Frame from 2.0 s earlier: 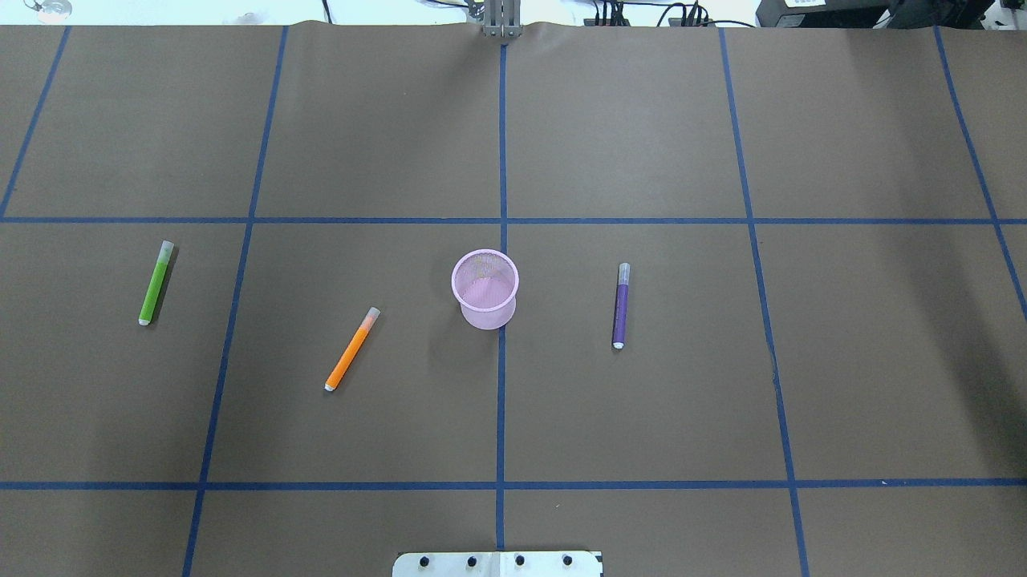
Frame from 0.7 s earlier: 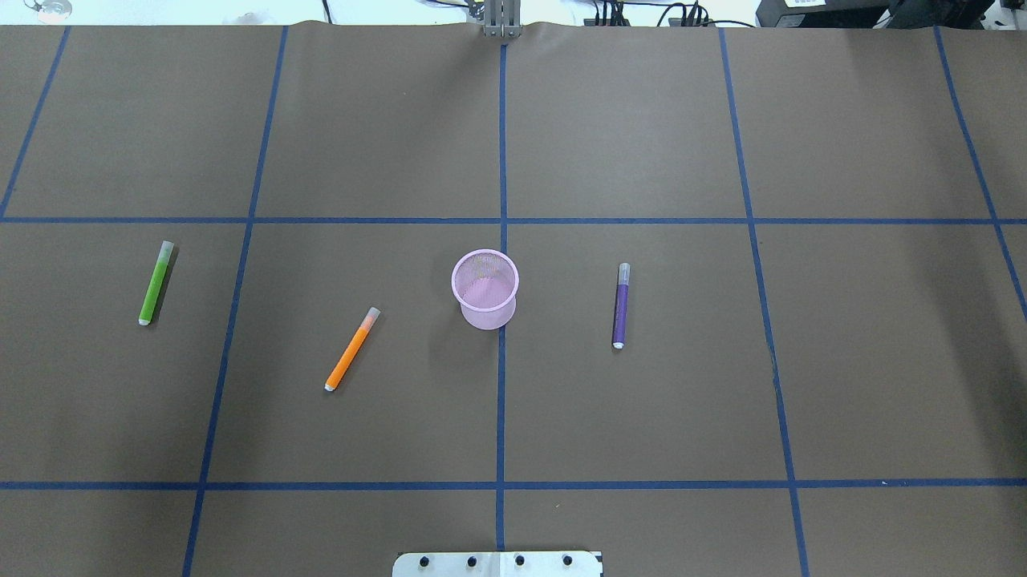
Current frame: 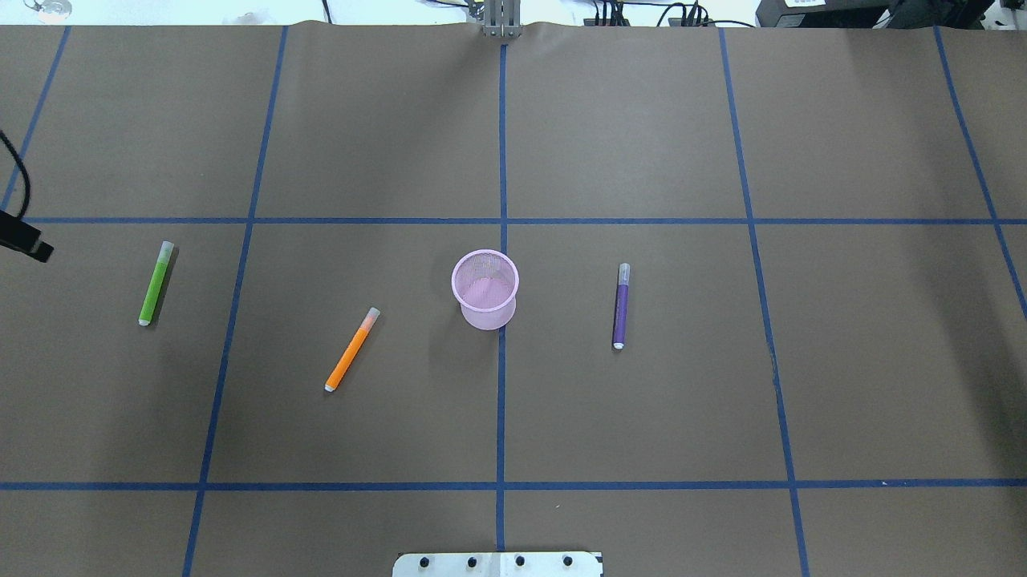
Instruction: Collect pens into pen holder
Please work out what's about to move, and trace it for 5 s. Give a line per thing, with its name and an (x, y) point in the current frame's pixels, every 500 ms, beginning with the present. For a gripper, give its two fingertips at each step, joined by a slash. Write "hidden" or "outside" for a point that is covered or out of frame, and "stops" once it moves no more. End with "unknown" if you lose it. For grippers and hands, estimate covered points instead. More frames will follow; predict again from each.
robot's left gripper: outside/(45, 254) (84, 249)/(131, 263) (123, 261)/(161, 272) (130, 268)/(165, 276) (135, 269)/(167, 275) (140, 268)/(172, 274) (143, 269)/(173, 275) (145, 271)/(171, 275) (149, 272)/(169, 276) stops

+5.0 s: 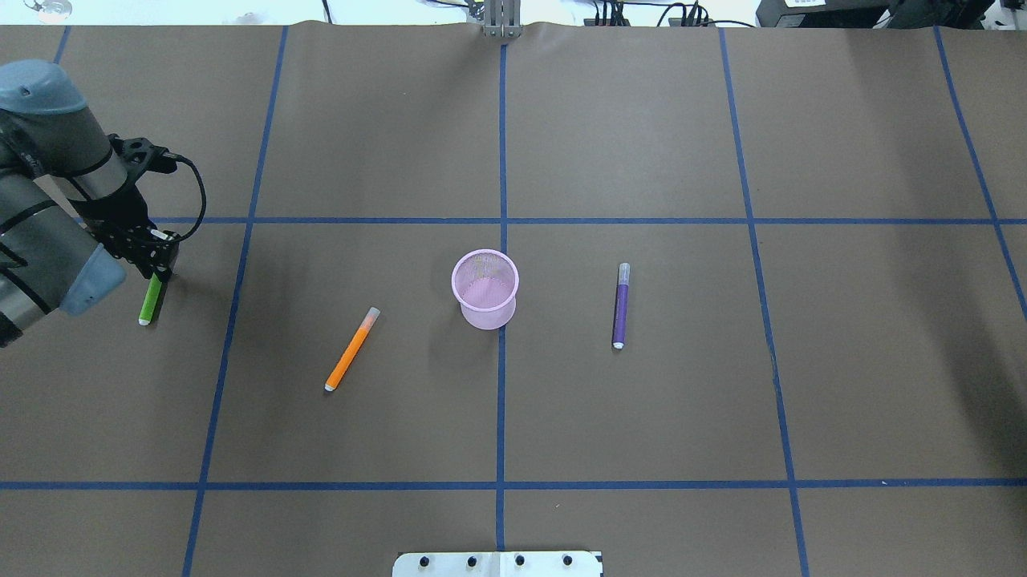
green pen: (156, 284) (200, 258) (257, 235) (391, 229) (486, 226) (496, 241) (488, 273) stops
robot's left gripper: (153, 276)/(168, 279) (176, 264)/(186, 266) (263, 221)/(272, 225) (430, 242)/(440, 248) (494, 220)/(505, 227) (503, 222)/(513, 229) (482, 232)/(518, 255) (440, 195)/(500, 224) (371, 168)/(431, 191) (311, 149)/(369, 166) (242, 122)/(304, 139)
robot's right gripper: outside outside outside (1024, 239)/outside (1020, 234)/outside (1003, 226)/outside (954, 211)/(1004, 201) (841, 194)/(895, 196) (856, 206)/(913, 211) (963, 238)/(1019, 228) outside

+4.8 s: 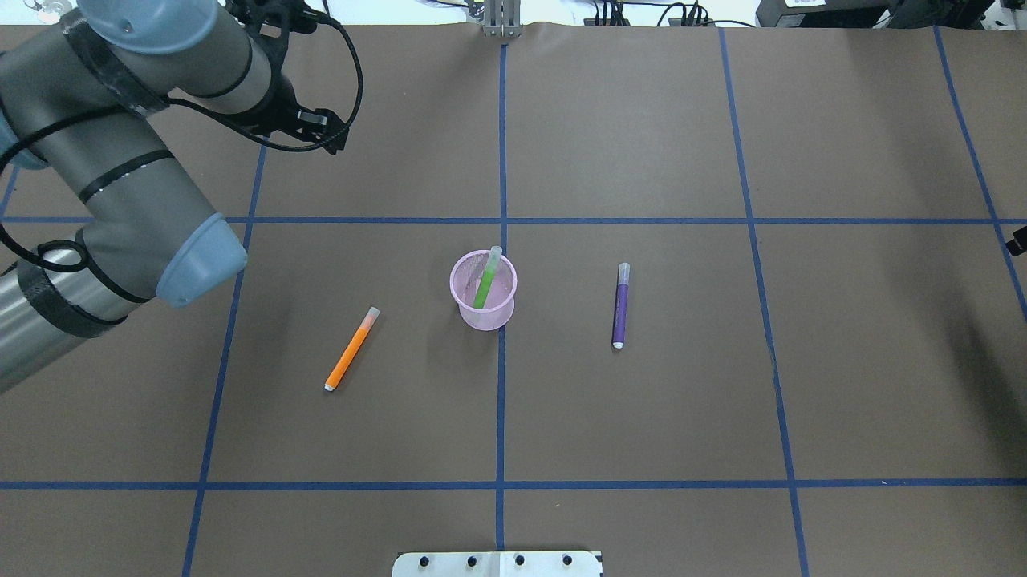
robot's left gripper: (272, 131)/(333, 148) (235, 123)/(297, 140) stops
robot's right gripper: (1011, 251)/outside outside outside stops

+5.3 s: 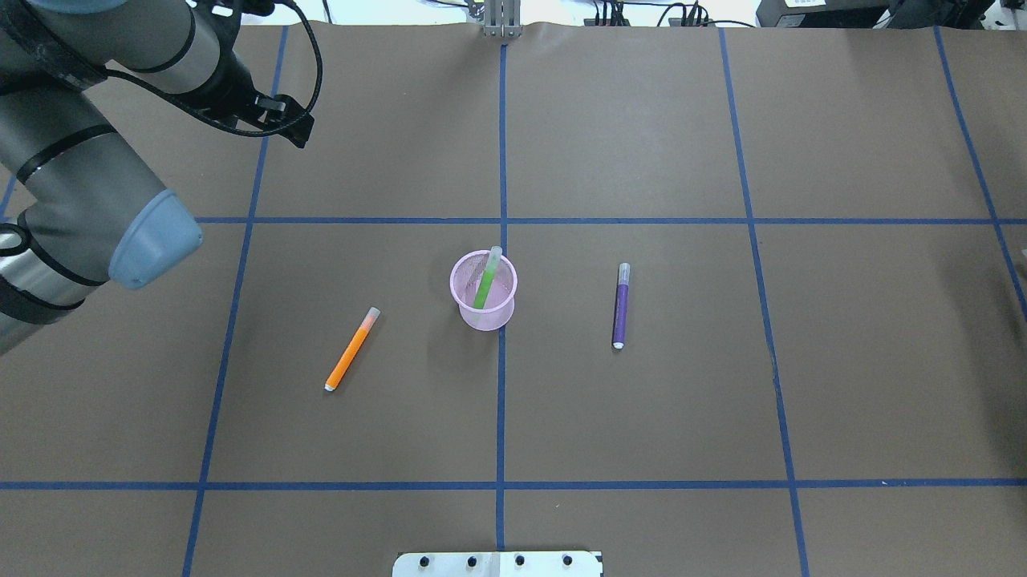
yellow pen: hidden (990, 196) (813, 185) (631, 199) (530, 194) (508, 218) (498, 257) (494, 279) stops
robot's left gripper: (238, 124)/(302, 141) (240, 122)/(303, 140) (239, 123)/(302, 140) (238, 123)/(301, 141) (238, 123)/(301, 141) (238, 124)/(301, 141) (238, 123)/(301, 141) (246, 140)/(308, 156) (298, 222)/(350, 244) (315, 261)/(368, 289) (335, 324)/(383, 354)
robot's right gripper: outside (986, 196)/(996, 194) (801, 178)/(812, 177) (611, 197)/(623, 198) (519, 184)/(530, 188) (498, 209)/(509, 213) (491, 233)/(504, 236) (477, 231)/(531, 243) (562, 215)/(621, 227) (653, 217)/(710, 222) (680, 223)/(736, 224)

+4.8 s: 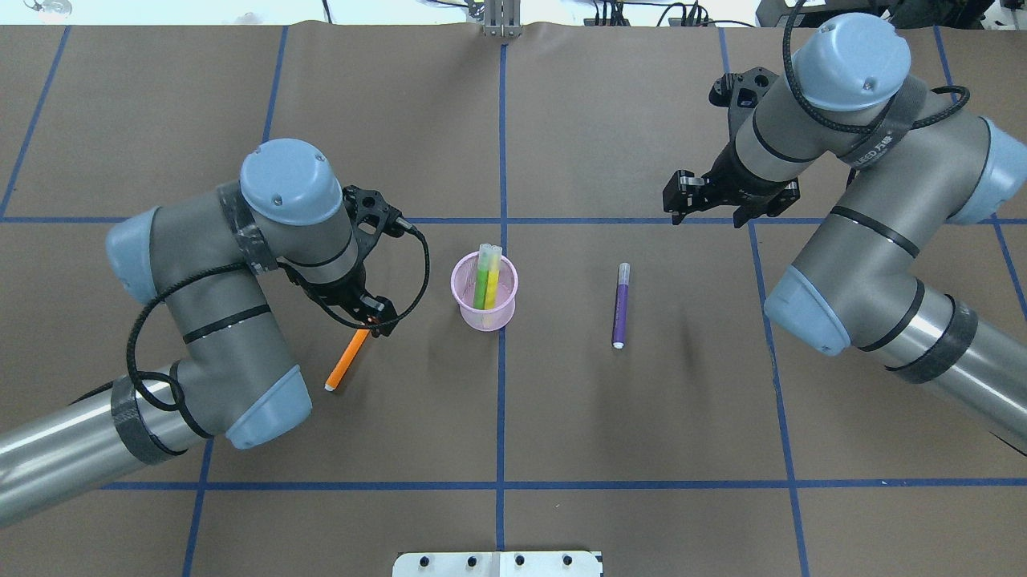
orange pen: (353, 349) (353, 349) (353, 349) (354, 351) (356, 347) (370, 292) (415, 269) (468, 253) (491, 244) (487, 268) (485, 276)
robot's left gripper: (326, 298)/(377, 328) (339, 331)/(381, 360) (344, 338)/(373, 357) (346, 338)/(371, 355) (355, 341)/(363, 346) (364, 289)/(373, 295) (426, 232)/(436, 236) (473, 244)/(483, 249) (488, 239)/(498, 243) (470, 220)/(511, 239) (385, 175)/(445, 197)
robot's right gripper: (675, 220)/(731, 222) (680, 224)/(736, 225) (680, 223)/(737, 224) (680, 222)/(736, 224) (681, 222)/(737, 223) (686, 213)/(743, 215) (684, 211)/(743, 213) (683, 211)/(743, 214) (683, 210)/(744, 213) (677, 215)/(738, 218) (634, 255)/(697, 259)

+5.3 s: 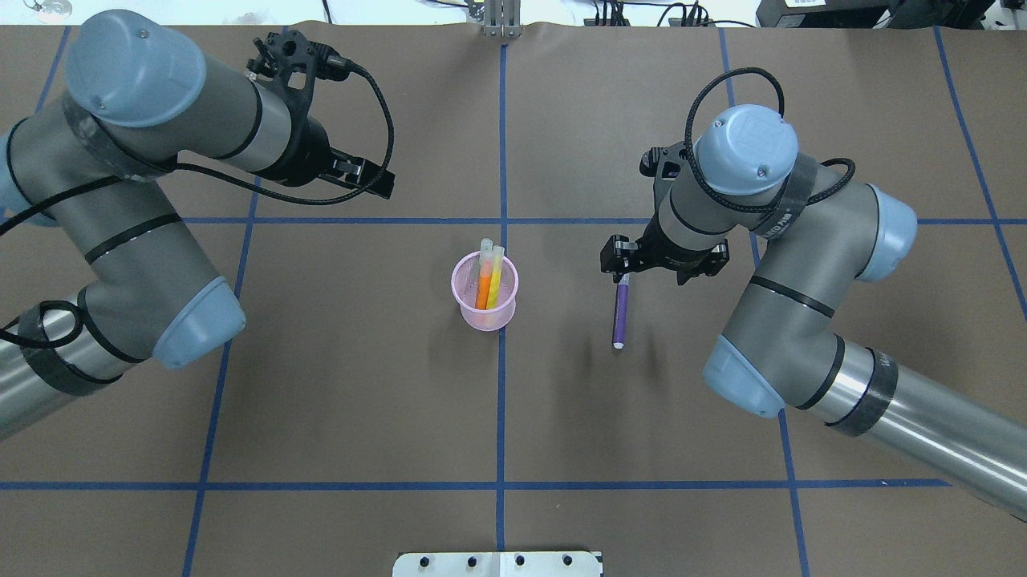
purple pen: (621, 306) (621, 306) (621, 306) (621, 306) (621, 306) (621, 306) (621, 306) (612, 301) (599, 294) (553, 271) (528, 258)
robot's left gripper: (330, 172)/(389, 190) (302, 177)/(361, 194) (292, 179)/(351, 197) (286, 181)/(345, 199) (282, 182)/(341, 200) (278, 185)/(337, 203) (277, 186)/(336, 204) (273, 189)/(332, 207) (271, 189)/(330, 207) (264, 181)/(324, 199) (250, 187)/(309, 204)
robot's right gripper: (616, 277)/(676, 279) (608, 283)/(659, 284) (604, 279)/(647, 283) (609, 275)/(644, 280) (604, 282)/(639, 287) (608, 295)/(642, 300) (608, 302)/(638, 307) (614, 307)/(625, 309) (593, 292)/(603, 295) (545, 269)/(556, 272) (508, 245)/(520, 249)

